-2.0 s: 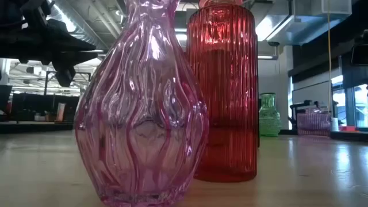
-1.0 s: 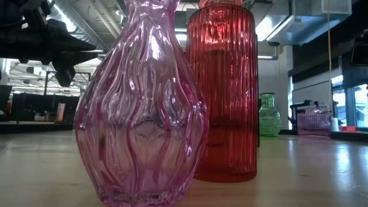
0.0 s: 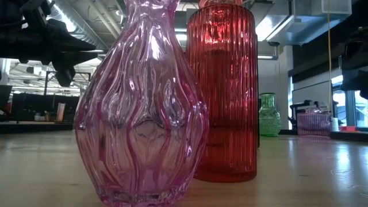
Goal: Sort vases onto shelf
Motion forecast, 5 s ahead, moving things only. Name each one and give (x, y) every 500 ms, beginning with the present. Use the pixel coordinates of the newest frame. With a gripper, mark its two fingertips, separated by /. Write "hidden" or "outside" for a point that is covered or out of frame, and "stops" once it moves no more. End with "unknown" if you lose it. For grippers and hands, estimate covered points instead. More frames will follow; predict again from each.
robot's left gripper: (97, 56)/(95, 50) (101, 59)/(101, 53) (98, 40)/(98, 34) outside outside outside outside outside outside outside (111, 33)/(114, 32)
robot's right gripper: (344, 70)/(343, 86) (322, 53)/(324, 70) (311, 34)/(312, 50) outside outside outside outside outside outside outside outside

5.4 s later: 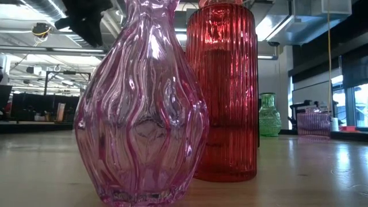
clear glass vase: (85, 107) (85, 107) (85, 107) (85, 107) (85, 107) (84, 106) (88, 85) hidden hidden hidden (178, 16)
robot's left gripper: (96, 47)/(101, 46) (80, 63)/(91, 61) (76, 74)/(88, 74) (79, 81)/(88, 81) (80, 86)/(85, 86) (79, 91)/(82, 91) (80, 73)/(81, 73) (121, 34)/(121, 34) (153, 35)/(154, 35) (157, 32)/(158, 32) (167, 13)/(167, 13)

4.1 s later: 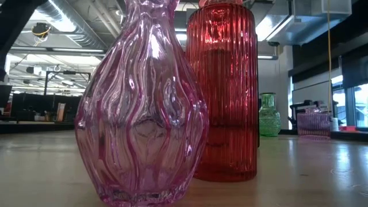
clear glass vase: hidden hidden (178, 16) (178, 15) (180, 19) (182, 24) hidden hidden hidden hidden hidden
robot's left gripper: (153, 37)/(153, 36) (159, 28)/(159, 27) (171, 10)/(171, 9) (163, 10)/(164, 9) (154, 9)/(155, 8) (147, 10)/(148, 9) (144, 7)/(144, 6) (142, 11)/(142, 10) (141, 12)/(142, 9) (141, 7)/(142, 4) outside
robot's right gripper: outside outside outside/(199, 2) outside/(206, 11) (226, 5)/(237, 12) stops

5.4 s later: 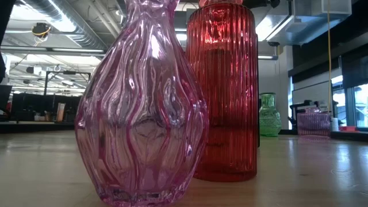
robot's left gripper: outside (132, 6)/(133, 6) (117, 22)/(117, 22) (128, 15)/(128, 15) (136, 12)/(136, 12) (142, 9)/(142, 9) (144, 8)/(144, 8) (148, 5)/(148, 5) (123, 30)/(123, 30) (137, 6)/(137, 6) (136, 8)/(139, 3)
robot's right gripper: (227, 3)/(237, 12) (227, 3)/(237, 11) (225, 2)/(235, 11) (225, 2)/(235, 11) (225, 2)/(235, 11) (225, 2)/(235, 11) (225, 2)/(235, 11) (225, 2)/(235, 11) (229, 10)/(239, 17) (257, 32)/(271, 36) (261, 63)/(276, 68)

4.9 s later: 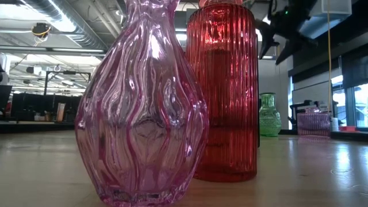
green glass vase: (269, 116) (269, 116) (269, 116) (269, 116) (269, 116) (268, 116) (265, 116) (261, 116) (258, 116) (257, 116) (255, 115)
robot's left gripper: (137, 2)/outside (138, 22)/(142, 16) (140, 20)/(144, 15) (144, 16)/(147, 10) (146, 13)/(149, 7) (148, 10)/(151, 3) (148, 10)/(151, 3) (148, 9)/(151, 2) (150, 8)/(153, 1) stops
robot's right gripper: (261, 60)/(276, 65) (267, 77)/(282, 81) (261, 67)/(274, 70) (266, 81)/(281, 85) (267, 93)/(283, 98) (263, 100)/(278, 104) (260, 101)/(274, 105) (254, 107)/(268, 111) (253, 108)/(267, 111) (255, 109)/(263, 110) (251, 108)/(259, 109)

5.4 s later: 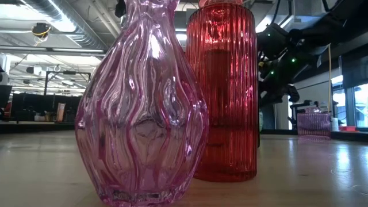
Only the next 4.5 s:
green glass vase: (251, 114) (254, 106) (248, 79) hidden hidden hidden hidden hidden hidden hidden
robot's right gripper: (248, 104)/(257, 106) (250, 93)/(258, 94) (245, 70)/(252, 71) (233, 42)/(240, 44) (217, 48)/(224, 50) (206, 57)/(212, 60) (203, 63)/(209, 66) (204, 65)/(211, 67) (205, 64)/(212, 66) (203, 62)/(214, 66)

